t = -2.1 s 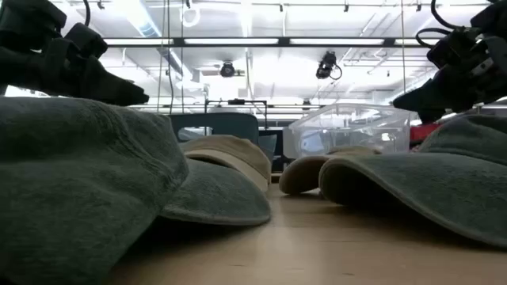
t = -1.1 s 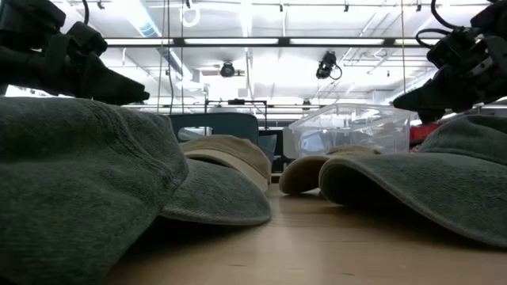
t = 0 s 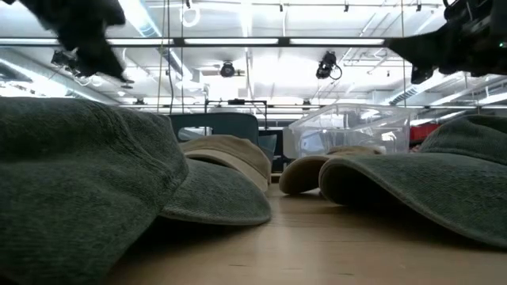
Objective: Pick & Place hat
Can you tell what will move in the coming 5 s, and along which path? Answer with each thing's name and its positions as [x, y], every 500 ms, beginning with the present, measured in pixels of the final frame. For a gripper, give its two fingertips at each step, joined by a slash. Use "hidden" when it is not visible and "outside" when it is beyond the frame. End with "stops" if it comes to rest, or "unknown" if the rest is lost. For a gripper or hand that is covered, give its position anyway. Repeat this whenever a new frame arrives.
dark green baseball cap: hidden hidden hidden hidden [117, 111] [147, 69] [193, 46] [223, 89] [227, 119] [224, 133] [222, 147]
robot's left gripper: [124, 84]/[121, 74] [84, 131]/[77, 123] [93, 149]/[87, 149] [79, 175]/[71, 177] [103, 143]/[103, 142] [147, 37]/[147, 36] [208, 39]/[209, 38] [249, 91]/[251, 91] [241, 127]/[243, 127] [231, 140]/[243, 140] [226, 75]/[228, 68]
robot's right gripper: [390, 43]/[389, 44] [392, 41]/[383, 52] [364, 28]/[355, 43] [332, 69]/[327, 80] [329, 79]/[325, 90] [326, 75]/[322, 86] [320, 60]/[317, 72] [322, 64]/[318, 77] [326, 74]/[322, 85] [328, 78]/[324, 90] [361, 47]/[343, 68]

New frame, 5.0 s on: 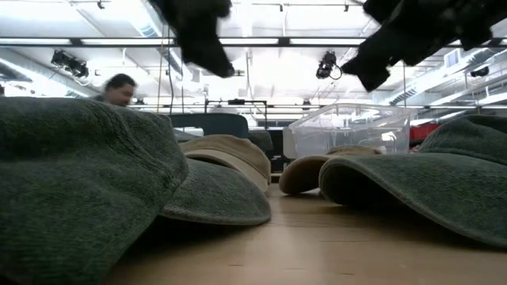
dark green baseball cap: [91, 186] [91, 186] [107, 147] [133, 81] [158, 16] [213, 51] [213, 107] [210, 126] [210, 134] [209, 140] [207, 140]
robot's left gripper: [226, 75]/[228, 68] [159, 44]/[141, 24] [157, 126]/[124, 115] [149, 158]/[139, 158] outside [227, 19]/[227, 19] [218, 92]/[218, 92] [215, 117]/[215, 118] [205, 119]/[202, 121] [249, 102]/[248, 103] [216, 133]/[216, 133]
robot's right gripper: [361, 47]/[343, 68] [344, 48]/[325, 71] [343, 68]/[325, 88] [349, 74]/[329, 94] [346, 71]/[328, 92] [342, 66]/[323, 86] [342, 66]/[322, 85] [342, 67]/[322, 85] [328, 85]/[315, 97] stops

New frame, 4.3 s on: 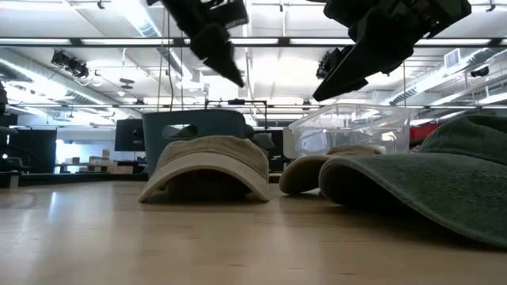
dark green baseball cap: [444, 180] [444, 180] [444, 180] [444, 180] [444, 180] [443, 175] [437, 146] [413, 121] [362, 102] [310, 83] [289, 82]
robot's left gripper: [244, 86]/[243, 87] [232, 126]/[231, 126] [212, 156]/[212, 156] [223, 113]/[223, 113] [222, 70]/[222, 69] [223, 70]/[222, 69] [222, 71]/[222, 69] [233, 37]/[226, 27] outside [286, 54]/[283, 49] [291, 56]/[284, 50]
robot's right gripper: [329, 85]/[316, 97] [331, 88]/[317, 99] [331, 88]/[318, 99] [351, 95]/[333, 108] [477, 102]/[448, 133] [479, 112]/[457, 142] [486, 169]/[477, 178] outside [308, 51]/[308, 51] [304, 53]/[304, 53] [303, 59]/[302, 59]

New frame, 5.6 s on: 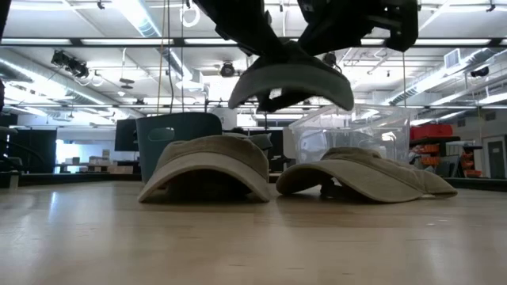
dark green baseball cap: [291, 80] [260, 91] [208, 70] [211, 121] [210, 128] stops
robot's left gripper: [285, 63]/[284, 61] [264, 74]/[264, 74] [213, 55]/[213, 55] [207, 108]/[207, 108] [199, 142]/[198, 141] [196, 107]/[192, 103] [196, 56]/[190, 48] [178, 10]/[170, 2] [199, 25]/[194, 20] [209, 47]/[203, 41] [210, 49]/[203, 40]
robot's right gripper: [295, 54]/[294, 54] [306, 65]/[298, 64] [321, 69]/[311, 69] [321, 68]/[311, 69] [321, 69]/[311, 70] [324, 71]/[313, 72] [335, 88]/[328, 92] [339, 94]/[334, 98] [341, 97]/[339, 102] [352, 129]/[351, 134] [338, 136]/[341, 136]

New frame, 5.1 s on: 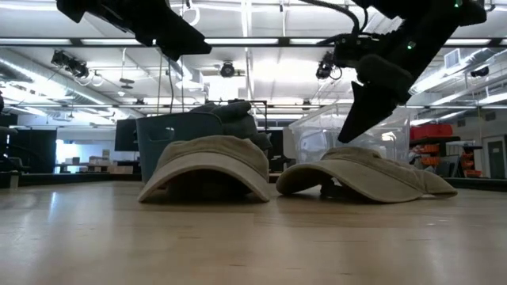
tan baseball cap: [365, 177] [359, 175] [346, 131] [325, 50] [343, 120] [344, 143] [333, 147] [333, 148] [334, 148] [335, 148] [338, 149]
robot's right gripper: [340, 140]/[343, 140] [339, 170]/[342, 168] [324, 82]/[324, 82] [327, 31]/[327, 31] [345, 104]/[345, 104] [358, 131]/[357, 131] [347, 105]/[343, 98] [306, 99]/[306, 98] [321, 110]/[321, 109] [302, 105]/[302, 105] [312, 112]/[312, 112]

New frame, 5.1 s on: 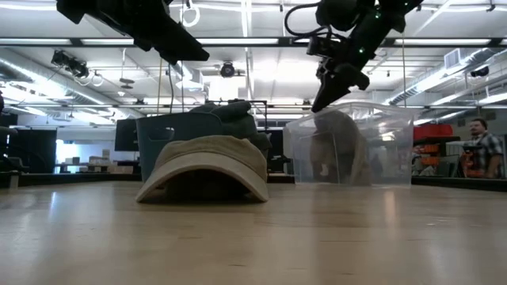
tan baseball cap: [339, 149] [342, 150] [347, 157] [348, 162] [348, 162] [349, 162] [349, 162] [349, 162] [349, 162] [350, 163] [353, 163]
tan baseball cap: [204, 169] [204, 169] [204, 169] [204, 169] [204, 169] [204, 169] [216, 171] [250, 142] [305, 86] [342, 82] [350, 112]
robot's left gripper: [208, 56]/[200, 49] [208, 56]/[200, 49] [207, 57]/[200, 49] [205, 61]/[198, 51] [175, 63]/[163, 47] [152, 55]/[134, 33] stops
robot's right gripper: [314, 111]/[314, 111] [332, 107]/[332, 107] [352, 131]/[352, 131] [327, 84]/[327, 84] [298, 41]/[296, 44] [230, 108]/[226, 109] [232, 161]/[232, 157] [263, 127]/[263, 127] [322, 42]/[322, 42] [355, 69]/[355, 69] [366, 97]/[366, 97]

